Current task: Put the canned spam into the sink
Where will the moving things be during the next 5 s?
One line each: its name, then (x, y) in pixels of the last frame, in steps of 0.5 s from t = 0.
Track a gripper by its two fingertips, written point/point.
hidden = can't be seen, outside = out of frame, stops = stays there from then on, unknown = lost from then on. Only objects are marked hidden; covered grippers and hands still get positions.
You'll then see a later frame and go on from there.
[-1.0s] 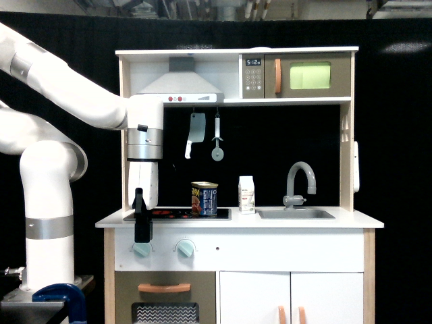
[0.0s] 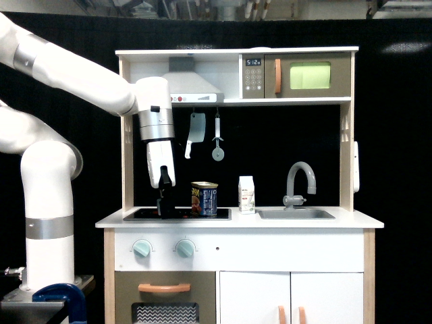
blue spam can: (205, 199) (205, 199) (205, 199) (205, 199) (205, 199) (205, 199) (205, 199) (205, 199) (205, 199) (204, 197) (219, 188)
gripper: (165, 209)/(169, 213) (173, 195)/(192, 198) (183, 187)/(216, 189) (186, 183)/(221, 187) (187, 182)/(221, 185) (197, 184)/(231, 187) (196, 184)/(229, 187) (195, 183)/(227, 186) (205, 189)/(212, 190) (206, 189)/(206, 189) (222, 183)/(222, 183)

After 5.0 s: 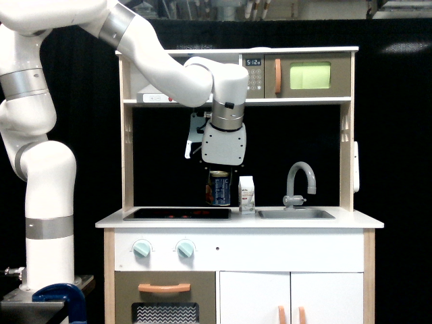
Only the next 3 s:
blue spam can: (219, 188) (245, 193) (272, 198) (276, 198) (281, 216) stops
gripper: (222, 183)/(222, 183) (253, 185)/(253, 185) (274, 189)/(274, 189) (268, 186)/(291, 189) (261, 186)/(292, 189) (234, 176)/(266, 179) (196, 174)/(229, 178)

